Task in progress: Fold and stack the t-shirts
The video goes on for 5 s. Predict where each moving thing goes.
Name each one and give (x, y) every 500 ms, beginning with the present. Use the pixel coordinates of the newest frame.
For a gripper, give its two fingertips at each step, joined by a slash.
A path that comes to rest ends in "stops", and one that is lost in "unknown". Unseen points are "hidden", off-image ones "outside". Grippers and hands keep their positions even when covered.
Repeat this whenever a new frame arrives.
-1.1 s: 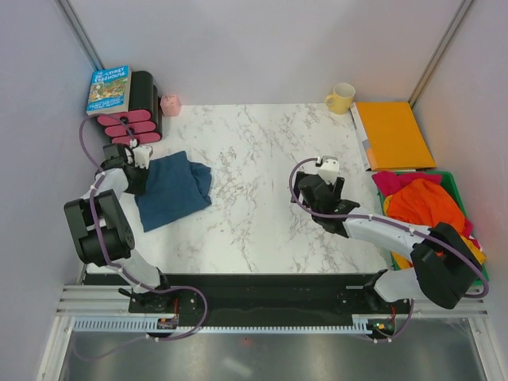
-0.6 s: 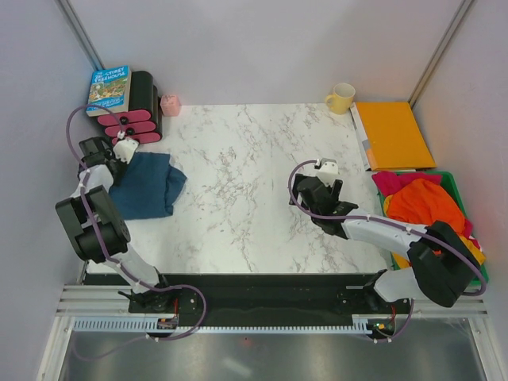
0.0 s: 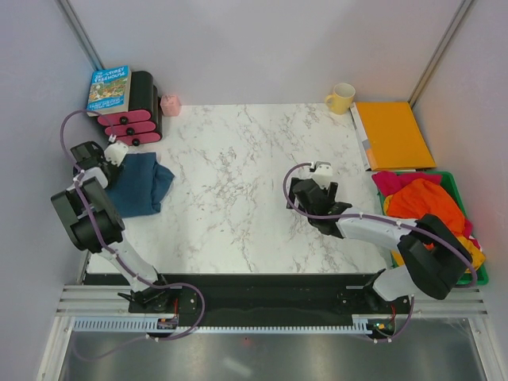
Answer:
robot's left gripper: (95, 174)/(109, 181) (107, 162)/(113, 164) (141, 196)/(141, 196) (129, 165)/(140, 168) (174, 190)/(190, 193) (179, 186)/(202, 191) (175, 179)/(199, 184) (171, 179)/(195, 182) stops
robot's right gripper: (293, 196)/(318, 199) (281, 202)/(306, 202) (277, 202)/(302, 202) (278, 184)/(304, 185) (306, 157)/(335, 160) (342, 170)/(370, 176) (363, 187)/(388, 197) (351, 175)/(378, 181) (345, 189)/(370, 189) (343, 179)/(368, 179) (342, 179)/(368, 179)

